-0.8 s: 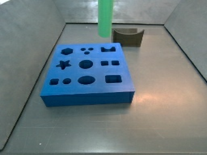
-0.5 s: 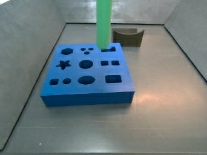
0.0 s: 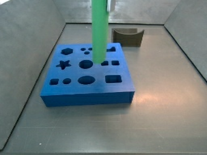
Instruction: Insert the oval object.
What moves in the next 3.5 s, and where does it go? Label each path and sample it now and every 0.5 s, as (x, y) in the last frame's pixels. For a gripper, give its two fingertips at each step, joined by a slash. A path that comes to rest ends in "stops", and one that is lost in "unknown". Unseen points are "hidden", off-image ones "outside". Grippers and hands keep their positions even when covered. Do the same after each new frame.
green oval peg: (100, 28) (98, 32) (94, 37) (91, 45) (84, 55) (87, 62) (87, 70) (88, 77)
gripper: (111, 8)/(94, 5) (107, 18)/(95, 12) (101, 25)/(94, 17) (93, 37)/(93, 27) (85, 45)/(87, 35) (88, 50)/(90, 40) (88, 59)/(91, 49) (88, 66)/(90, 57)

